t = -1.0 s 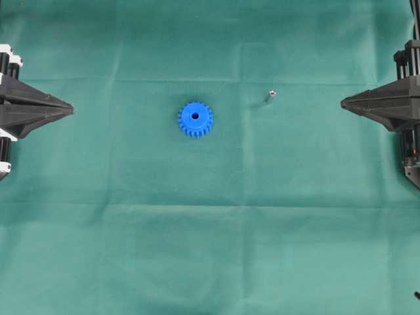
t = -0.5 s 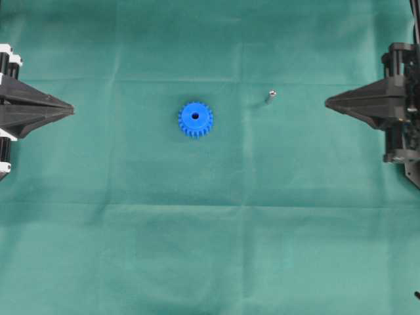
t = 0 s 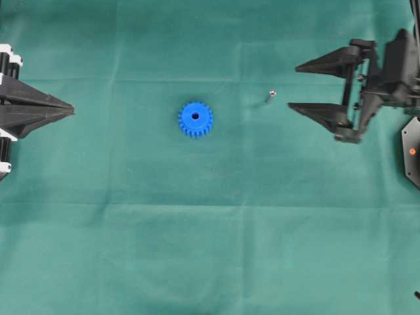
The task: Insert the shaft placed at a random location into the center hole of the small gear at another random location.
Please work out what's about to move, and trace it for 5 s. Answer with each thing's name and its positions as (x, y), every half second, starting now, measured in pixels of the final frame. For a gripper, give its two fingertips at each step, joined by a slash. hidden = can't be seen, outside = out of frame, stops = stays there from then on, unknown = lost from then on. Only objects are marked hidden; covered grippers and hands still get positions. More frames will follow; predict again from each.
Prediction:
small metal shaft: (271, 97) (271, 97) (271, 97) (271, 96) (271, 87) (270, 86) (242, 95) (199, 100) (194, 102) (193, 109) (191, 111)
robot's right gripper: (286, 109)/(294, 68) (268, 109)/(278, 75) (261, 106)/(270, 76) (264, 94)/(266, 89) (266, 85)/(268, 80) (269, 82)/(270, 76) (233, 95)/(235, 89) (188, 97)/(190, 91) (184, 99)/(185, 93) (183, 108)/(184, 103) (181, 110)/(181, 104)

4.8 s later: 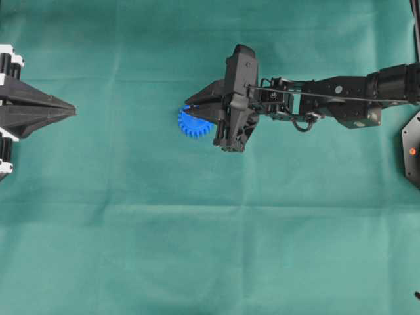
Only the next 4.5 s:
robot's right gripper: (182, 110)/(183, 105) (180, 109)/(181, 104) (182, 106)/(183, 101) (182, 109)/(183, 104) (184, 113)/(185, 108) (185, 116)/(185, 110) (184, 121)/(186, 106) (180, 127)/(186, 93) (186, 121)/(191, 85) (203, 124)/(208, 89)

